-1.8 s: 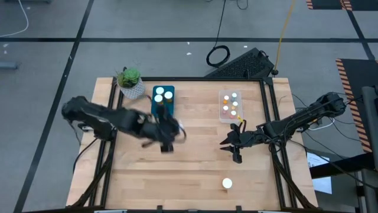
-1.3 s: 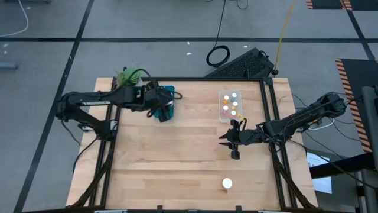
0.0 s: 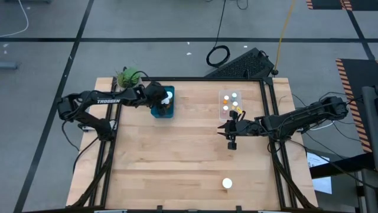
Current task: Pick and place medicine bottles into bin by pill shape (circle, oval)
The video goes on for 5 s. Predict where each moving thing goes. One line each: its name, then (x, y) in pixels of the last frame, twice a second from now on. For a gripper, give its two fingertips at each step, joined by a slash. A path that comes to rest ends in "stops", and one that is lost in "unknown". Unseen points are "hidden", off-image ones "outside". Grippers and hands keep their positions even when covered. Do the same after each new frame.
amber bottle with white cap: (227, 183) (227, 183) (227, 183) (227, 183) (226, 183) (221, 180) (218, 178) stops
robot's left gripper: (164, 98)/(168, 105) (165, 97)/(169, 105) (169, 97)/(173, 107) (176, 108)/(178, 118) (180, 119)/(181, 130) (183, 128)/(184, 139) (191, 146)/(191, 159) (206, 161)/(203, 178) (217, 165)/(212, 182) (218, 167)/(214, 183) (219, 165)/(215, 180)
robot's right gripper: (217, 132)/(218, 128) (217, 133)/(217, 129) (217, 138)/(217, 134) (225, 158)/(224, 154) (235, 180)/(234, 176) (229, 188)/(228, 184) (219, 176)/(219, 172) (226, 171)/(226, 167) (236, 172)/(236, 167) stops

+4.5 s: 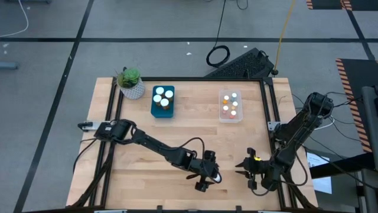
amber bottle with white cap: (216, 177) (216, 177) (215, 176) (197, 152) (178, 125) (160, 103) (158, 105) stops
robot's left gripper: (218, 167)/(214, 183) (219, 165)/(215, 180) (218, 171)/(215, 180) (207, 158)/(205, 167) (171, 105)/(174, 115) (159, 98)/(163, 106) (156, 99)/(160, 106) (155, 99)/(160, 105) (156, 101)/(160, 107) (155, 103)/(160, 109) (155, 102)/(162, 110)
robot's right gripper: (235, 171)/(235, 167) (235, 171)/(235, 166) (235, 171)/(235, 166) (233, 168)/(234, 163) (230, 167)/(230, 163) (227, 164)/(228, 159) (226, 160)/(226, 156) (223, 153)/(224, 149) (219, 150)/(220, 146) stops

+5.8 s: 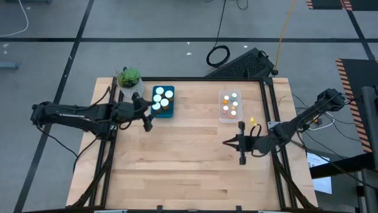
robot's left gripper: (157, 103)/(161, 112) (161, 117)/(161, 117) (160, 127)/(160, 127) (156, 132)/(156, 132) (155, 134)/(155, 134) (154, 137)/(154, 137) (151, 136)/(151, 136) (148, 133)/(148, 133) (148, 129)/(148, 129) (148, 127)/(148, 127) (149, 125)/(149, 126)
robot's right gripper: (222, 143)/(222, 142) (231, 137)/(231, 137) (234, 136)/(234, 136) (234, 137)/(234, 137) (235, 136)/(235, 136) (237, 134)/(237, 134) stops

